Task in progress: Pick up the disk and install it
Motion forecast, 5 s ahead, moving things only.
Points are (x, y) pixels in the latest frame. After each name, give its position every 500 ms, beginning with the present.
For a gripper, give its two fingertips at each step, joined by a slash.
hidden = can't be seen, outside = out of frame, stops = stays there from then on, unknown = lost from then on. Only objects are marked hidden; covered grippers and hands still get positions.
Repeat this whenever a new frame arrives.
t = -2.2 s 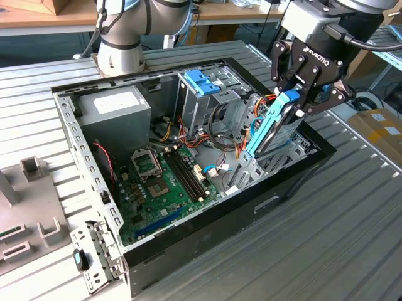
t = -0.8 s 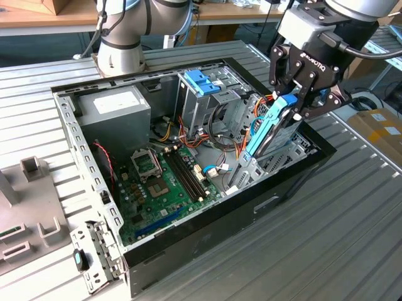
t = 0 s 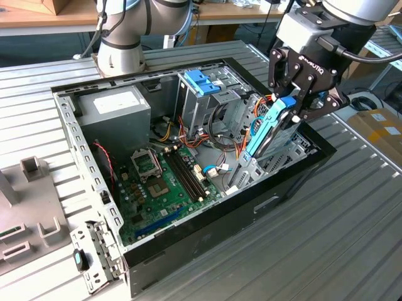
hard disk in blue caddy: (285, 124) (284, 125) (283, 126) (283, 126) (279, 131) (262, 156) (259, 161) stops
black two-finger gripper: (269, 115)/(281, 129) (268, 117)/(280, 130) (268, 118)/(280, 131) (268, 119)/(280, 131) (267, 118)/(280, 131) (267, 117)/(281, 132) (267, 116)/(282, 131) (268, 114)/(283, 129) (270, 111)/(284, 127) (275, 115)/(283, 122) (281, 117)/(284, 119)

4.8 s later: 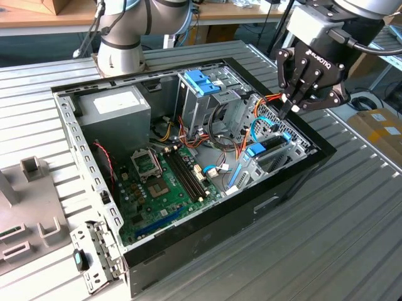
black two-finger gripper: (279, 117)/(281, 120) (285, 116)/(287, 118) (289, 114)/(292, 117) (292, 114)/(294, 116) (294, 113)/(296, 115) (296, 112)/(298, 115) (296, 112)/(298, 115) (292, 106)/(305, 119) (290, 103)/(308, 120) stops

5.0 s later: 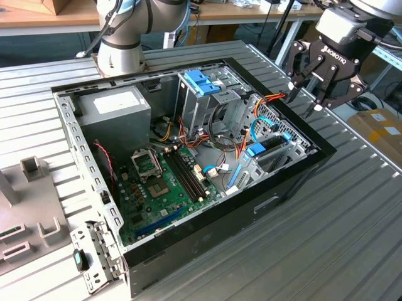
black two-finger gripper: (287, 103)/(305, 118) (286, 104)/(305, 119) (286, 106)/(305, 120) (285, 107)/(306, 120) (285, 108)/(307, 120) (286, 110)/(308, 120) (287, 111)/(309, 120) (287, 112)/(309, 120) stops

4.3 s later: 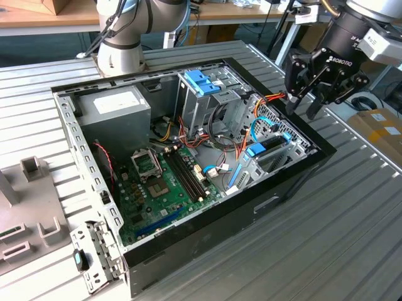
black two-finger gripper: (289, 114)/(310, 119) (290, 113)/(310, 118) (291, 113)/(311, 116) (292, 112)/(311, 115) (293, 112)/(311, 114) (291, 110)/(309, 111) (288, 107)/(306, 109) (286, 105)/(303, 106) (283, 102)/(300, 103) (282, 100)/(299, 101) (282, 99)/(299, 99)

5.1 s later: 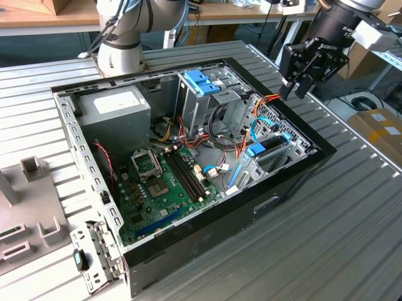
black two-finger gripper: (282, 98)/(299, 98) (282, 97)/(298, 97) (281, 95)/(298, 96) (281, 94)/(297, 94) (280, 92)/(296, 93) (279, 91)/(295, 92) (278, 90)/(293, 92) (277, 92)/(292, 93) (276, 94)/(291, 95) stops

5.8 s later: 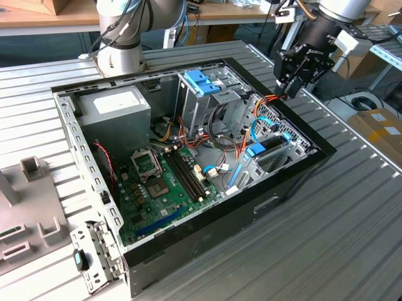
black two-finger gripper: (277, 97)/(291, 98) (279, 98)/(288, 99) (280, 99)/(286, 100) (281, 100)/(284, 100) (281, 99)/(284, 100) (282, 100)/(285, 101) (283, 102)/(285, 103) (284, 104)/(286, 105) (284, 107)/(287, 107) (285, 109)/(287, 110) (285, 111)/(287, 112)

